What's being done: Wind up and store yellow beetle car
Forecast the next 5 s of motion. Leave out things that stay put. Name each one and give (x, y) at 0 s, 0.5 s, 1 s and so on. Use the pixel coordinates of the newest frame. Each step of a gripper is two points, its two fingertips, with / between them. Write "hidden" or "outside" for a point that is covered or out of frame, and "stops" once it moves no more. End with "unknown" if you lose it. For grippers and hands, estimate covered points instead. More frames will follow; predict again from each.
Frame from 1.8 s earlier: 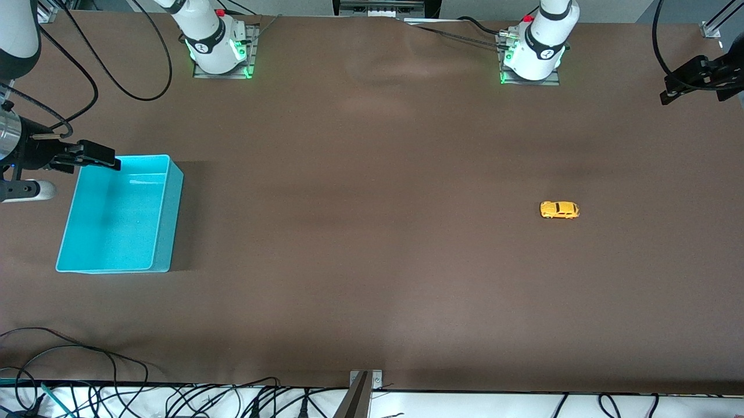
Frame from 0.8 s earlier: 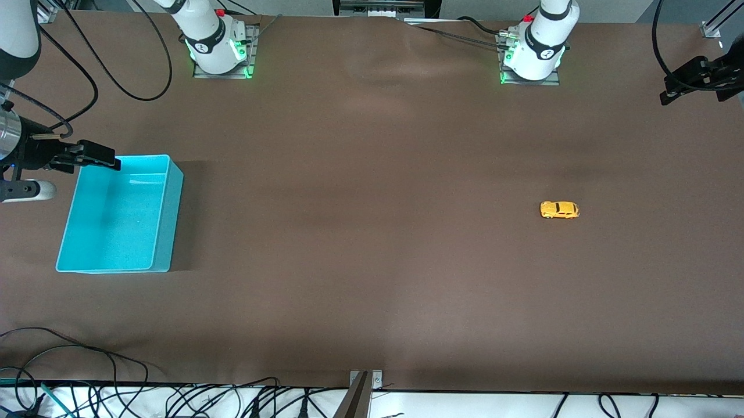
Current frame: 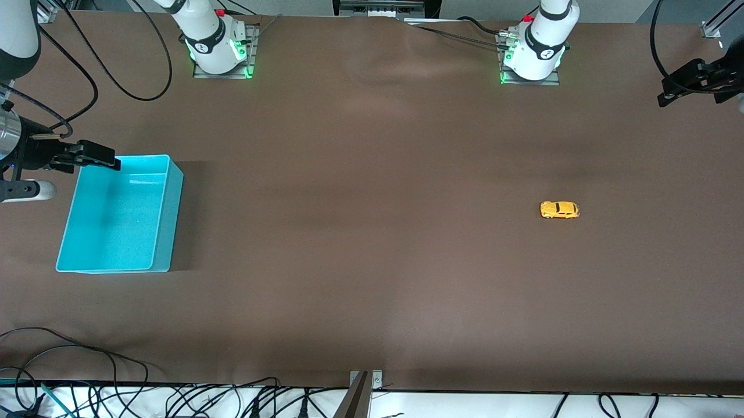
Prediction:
robot's left gripper: (662, 101)/(714, 98) (656, 112)/(709, 110) (644, 139)/(692, 136) (624, 154)/(667, 151) (609, 179)/(648, 175) (590, 189)/(625, 186) (576, 187)/(610, 189) (570, 179)/(600, 194) (569, 177)/(591, 201) (569, 186)/(580, 215) (565, 192)/(569, 221)
robot's right gripper: (76, 170)/(118, 167) (77, 171)/(119, 168) (79, 172)/(120, 169) (79, 172)/(121, 169) (79, 172)/(121, 169) (79, 172)/(121, 170) (79, 172)/(121, 169) (82, 172)/(123, 169) (86, 174)/(130, 168) (111, 179)/(154, 170) (114, 183)/(158, 173)

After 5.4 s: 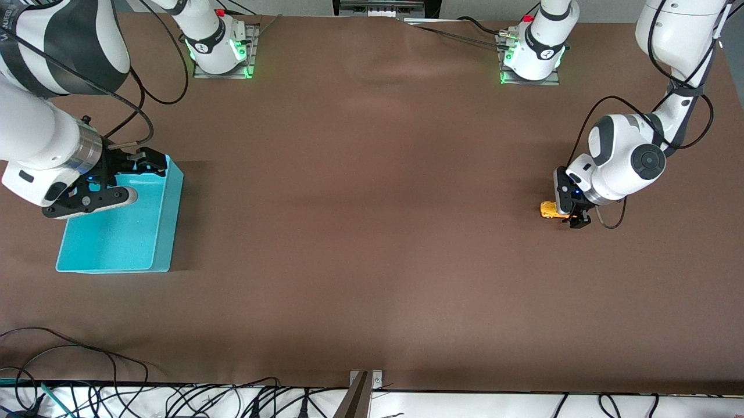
yellow toy beetle car: (559, 210) (559, 210) (559, 209) (563, 209) (576, 208) (594, 206) (606, 204) (585, 204) (543, 205) (495, 206) (399, 207)
robot's left gripper: (564, 193)/(567, 221) (562, 201)/(564, 215) (563, 201)/(564, 215) (566, 201)/(567, 215) (578, 201)/(579, 214) (599, 198)/(600, 211) (612, 196)/(614, 209) (612, 196)/(614, 210) (609, 187)/(613, 214) (609, 188)/(614, 215) (618, 193)/(625, 221)

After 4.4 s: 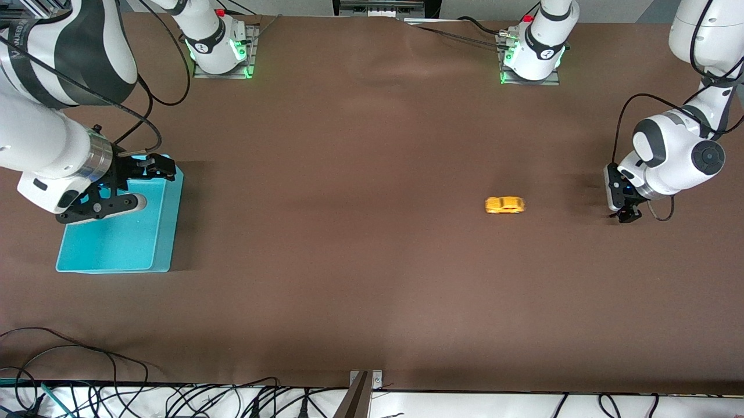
yellow toy beetle car: (505, 206) (409, 207) (313, 209) (233, 210) (228, 210) (224, 210) (220, 210) (220, 210) (219, 213) (212, 216) (184, 214)
robot's left gripper: (609, 188)/(614, 215) (615, 192)/(621, 220) (649, 190)/(660, 220) (666, 169)/(681, 201) (674, 142)/(702, 175) (670, 110)/(709, 141) (645, 91)/(696, 108) (641, 111)/(690, 113) (639, 120)/(687, 118) (636, 120)/(684, 118) (631, 120)/(679, 119)
robot's right gripper: (128, 186)/(170, 177) (128, 186)/(170, 177) (139, 189)/(179, 173) (173, 198)/(199, 168) (199, 217)/(209, 183) (210, 220)/(212, 188) (212, 220)/(215, 190) (216, 224)/(219, 195) (216, 224)/(218, 203) (213, 224)/(214, 210) (187, 220)/(192, 204)

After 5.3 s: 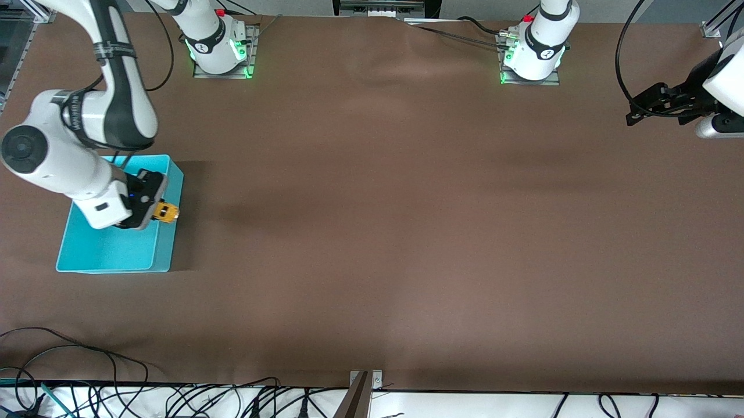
yellow toy beetle car: (158, 210) (121, 200) (126, 198) (131, 196) stops
robot's right gripper: (151, 217)/(159, 202) (113, 206)/(123, 193) (120, 199)/(130, 188) (125, 199)/(135, 188) (112, 212)/(135, 191) (89, 225)/(121, 204) (107, 205)/(146, 191) (109, 194)/(149, 181) (115, 191)/(156, 179) (119, 183)/(162, 173) (108, 173)/(151, 165)

